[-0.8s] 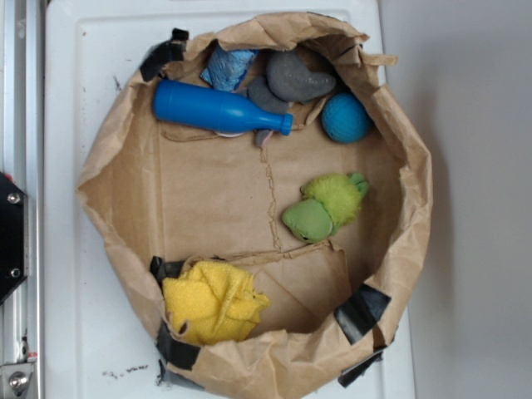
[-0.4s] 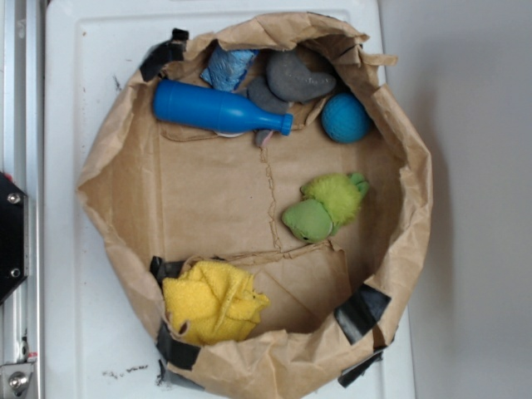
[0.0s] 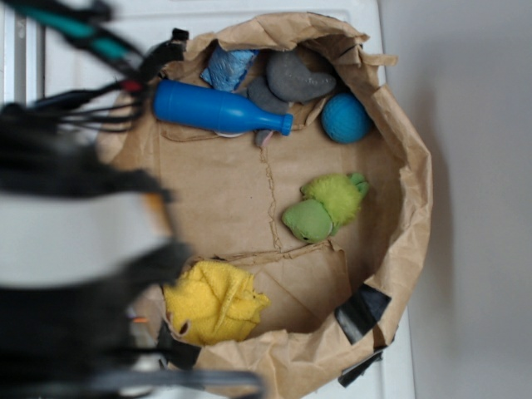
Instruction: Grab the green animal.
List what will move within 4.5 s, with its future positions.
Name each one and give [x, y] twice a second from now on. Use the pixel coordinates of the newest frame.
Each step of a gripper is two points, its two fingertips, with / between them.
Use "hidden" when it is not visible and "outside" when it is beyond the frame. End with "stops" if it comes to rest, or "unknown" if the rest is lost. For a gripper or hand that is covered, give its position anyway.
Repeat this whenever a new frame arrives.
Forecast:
green plush animal: [324, 206] hidden hidden hidden [324, 206] [324, 206] [326, 205] [325, 203] [296, 200] [273, 189]
robot's right gripper: [102, 196]/[130, 328] [241, 164]/[298, 256] [242, 159]/[300, 249] [235, 149]/[284, 231] [248, 150]/[290, 221] [290, 155]/[342, 213] [300, 161]/[347, 216] [315, 180]/[348, 222] [294, 178]/[320, 219] [263, 161]/[277, 213]

